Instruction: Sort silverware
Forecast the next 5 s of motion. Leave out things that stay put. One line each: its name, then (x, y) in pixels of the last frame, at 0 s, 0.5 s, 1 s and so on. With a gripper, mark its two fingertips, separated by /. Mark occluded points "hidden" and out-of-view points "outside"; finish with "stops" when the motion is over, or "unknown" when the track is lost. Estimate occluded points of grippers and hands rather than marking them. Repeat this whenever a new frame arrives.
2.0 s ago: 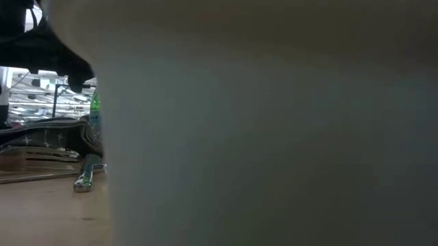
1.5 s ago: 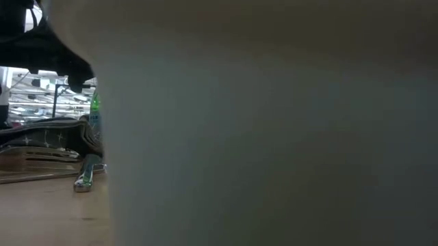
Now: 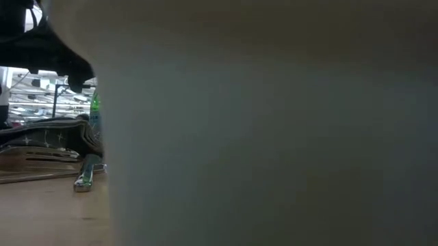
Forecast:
black robot gripper: outside outside outside (58, 79)/(78, 67) (32, 96)/(58, 83) (16, 113)/(43, 98) (18, 125)/(41, 110) (12, 129)/(34, 114) (13, 131)/(31, 117) (14, 128)/(34, 112) (32, 100)/(56, 83)

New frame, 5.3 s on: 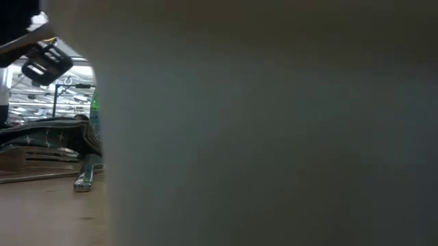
black robot gripper: (44, 84)/(70, 66) (57, 77)/(79, 71) (73, 73)/(90, 77) (88, 77)/(104, 82) (93, 82)/(109, 85) (90, 82)/(107, 86) (89, 85)/(105, 89) (90, 83)/(106, 88) (90, 82)/(107, 86) (96, 75)/(112, 79) (102, 74)/(119, 78)

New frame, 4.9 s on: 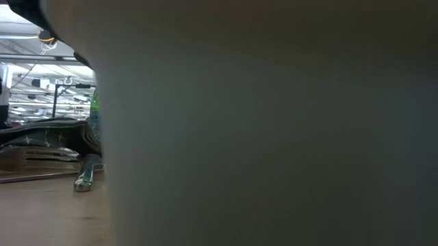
black robot gripper: (101, 74)/(118, 78) (107, 72)/(123, 77) (106, 77)/(123, 80) (106, 81)/(123, 83) (104, 85)/(122, 87) (103, 89)/(120, 90) (103, 89)/(120, 90) (103, 89)/(120, 90) (68, 105)/(93, 103) (1, 124)/(19, 123) (0, 145)/(8, 138)

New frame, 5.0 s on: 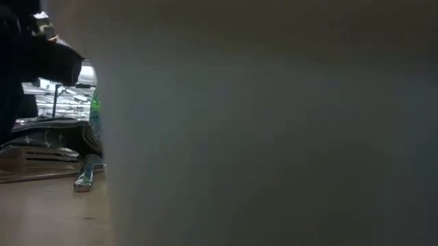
black robot gripper: (0, 145)/(8, 138) (3, 163)/(15, 157) (6, 165)/(18, 162) (8, 167)/(19, 165) outside outside outside outside outside outside outside

